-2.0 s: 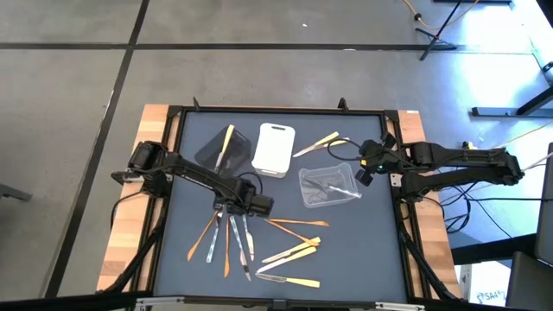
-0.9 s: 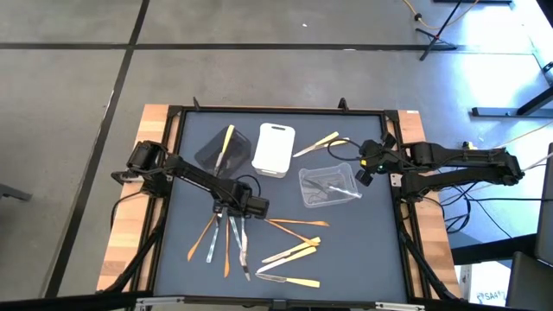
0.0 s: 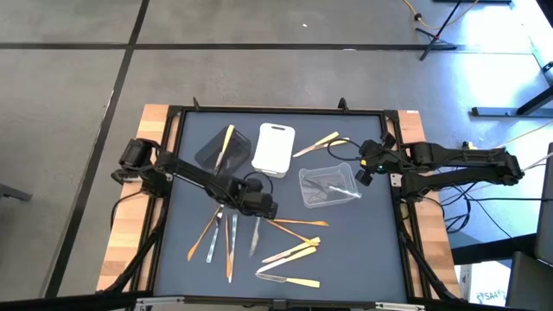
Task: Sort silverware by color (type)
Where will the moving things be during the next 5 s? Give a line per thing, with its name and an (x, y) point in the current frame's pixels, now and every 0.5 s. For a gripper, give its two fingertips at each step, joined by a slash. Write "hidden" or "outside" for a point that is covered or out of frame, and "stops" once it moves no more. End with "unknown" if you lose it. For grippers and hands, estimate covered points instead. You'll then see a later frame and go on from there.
knife with pale blue handle: (257, 226) (283, 219) (298, 200) (312, 180) (317, 178) (320, 181) (321, 184) (321, 183) (323, 181) stops
robot's left gripper: (263, 210)/(265, 210) (290, 206)/(291, 207) (309, 194)/(309, 195) (322, 174)/(322, 176) (324, 172)/(324, 175) (326, 180)/(325, 182) (325, 184)/(325, 186) (325, 183)/(325, 185) (326, 181)/(326, 183) stops

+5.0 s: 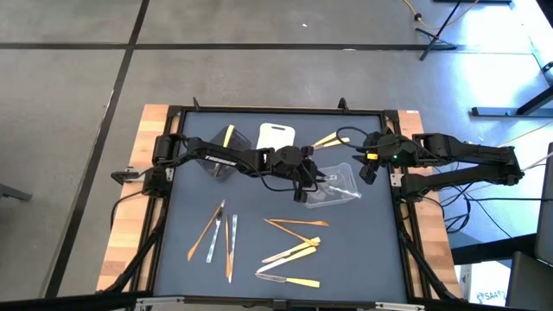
knife with pale blue handle: (323, 179) (332, 182) stops
robot's left gripper: (326, 177)/(326, 181) (326, 176)/(326, 182) (327, 174)/(326, 180) (316, 157)/(315, 163) (292, 120)/(292, 126) (285, 119)/(285, 125) (282, 130)/(283, 135) stops
robot's right gripper: (353, 156)/(356, 151) (353, 156)/(356, 151) (353, 156)/(356, 151) (342, 147)/(345, 141) (338, 135)/(340, 129) (340, 132)/(342, 126) (340, 141)/(340, 136) (339, 144)/(339, 139) stops

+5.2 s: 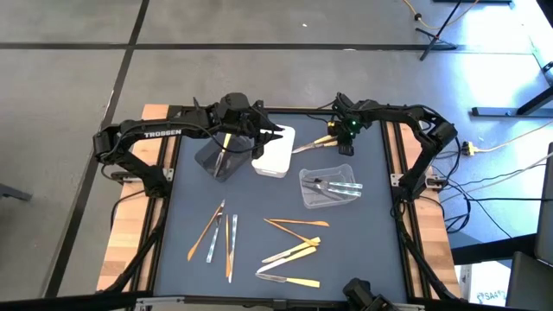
knife with yellow handle: (324, 145) (328, 145) (345, 149) (358, 147) (349, 136) (324, 126) (298, 132) (281, 143) (271, 150) (269, 156) (269, 156)
robot's left gripper: (282, 131)/(283, 136) (282, 131)/(283, 136) (282, 130)/(283, 136) (281, 127)/(282, 132) (281, 127)/(282, 132) (279, 125)/(280, 131) (260, 130)/(261, 135) (264, 129)/(266, 133) (271, 132)/(273, 135) (276, 138)/(278, 141) (277, 142)/(278, 146)
robot's right gripper: (338, 146)/(338, 142) (344, 149)/(344, 147) (360, 151)/(360, 150) (372, 149)/(372, 147) (365, 133)/(364, 131) (343, 121)/(342, 119) (313, 122)/(312, 120) (290, 129)/(289, 128) (283, 134)/(282, 132) stops

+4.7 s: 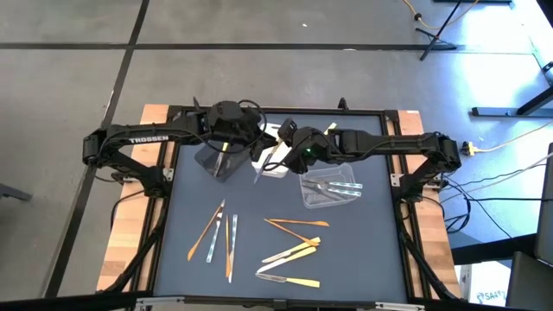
knife with yellow handle: (269, 156) (269, 156) (267, 155) (265, 154) (264, 153) (264, 153) (266, 151) (262, 146) (248, 140) (240, 140) (238, 143)
robot's left gripper: (276, 140)/(278, 143) (276, 143)/(277, 146) (275, 144)/(277, 147) (274, 145)/(276, 148) (274, 145)/(275, 146) (275, 145)/(275, 146) (274, 145)/(275, 147) (271, 148)/(272, 149) (254, 135)/(255, 136) (245, 133)/(247, 134) (243, 136)/(244, 137)
robot's right gripper: (282, 138)/(281, 136) (281, 137)/(280, 136) (278, 138)/(276, 137) (277, 140)/(276, 139) (277, 140)/(276, 139) (278, 142)/(274, 138) (285, 136)/(281, 131) (302, 125)/(298, 118) (328, 117)/(326, 108) (328, 124)/(327, 115) (327, 123)/(325, 114)

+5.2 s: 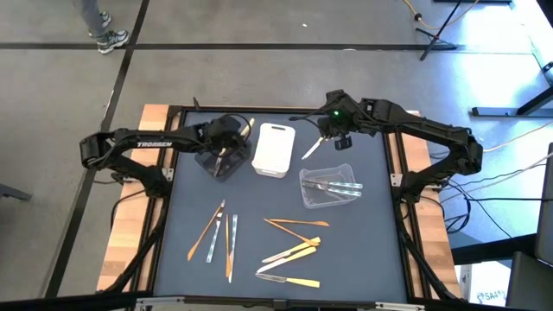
knife with yellow handle: (238, 143) (228, 141) (228, 144) (227, 147) (226, 150) stops
robot's left gripper: (243, 136)/(244, 137) (232, 134)/(234, 134) (231, 141)/(233, 141) (230, 145)/(232, 145) (231, 145)/(233, 146) (229, 144)/(234, 147) (232, 140)/(237, 143) (231, 133)/(235, 136) (237, 139)/(241, 143) (245, 158)/(247, 163) (245, 178)/(246, 184)
robot's right gripper: (326, 123)/(325, 114) (326, 123)/(325, 114) (326, 124)/(325, 115) (326, 124)/(325, 115) (326, 124)/(325, 115) (330, 122)/(328, 113) (339, 118)/(338, 109) (334, 126)/(334, 117) (323, 163)/(320, 156) (296, 197)/(297, 187) (285, 229)/(286, 220)

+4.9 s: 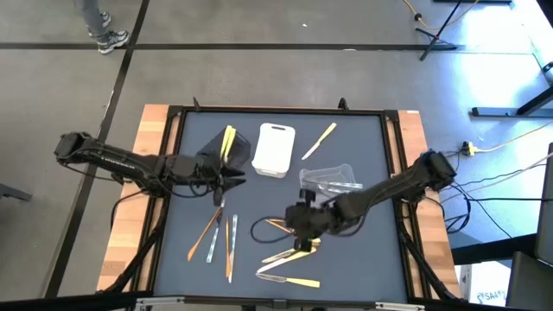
slim orange-brown knife: (293, 233) (293, 233) (293, 233) (293, 233) (293, 233) (292, 234) (291, 234) (284, 236) (276, 226) (264, 205) (263, 162)
robot's left gripper: (245, 175)/(246, 181) (244, 185)/(244, 191) (244, 182)/(244, 189) (244, 182)/(244, 189) (244, 182)/(244, 189) (244, 182)/(244, 189) (244, 182)/(244, 189) (244, 182)/(244, 189) (242, 181)/(242, 188) (227, 175)/(226, 182) (225, 176)/(224, 183)
robot's right gripper: (287, 226)/(288, 216) (280, 234)/(282, 225) (278, 233)/(282, 225) (281, 234)/(284, 226) (282, 232)/(284, 227) (283, 231)/(283, 230) (281, 231)/(281, 231) (275, 234)/(275, 234) (268, 223)/(268, 223) (258, 201)/(258, 201) (259, 160)/(259, 160)

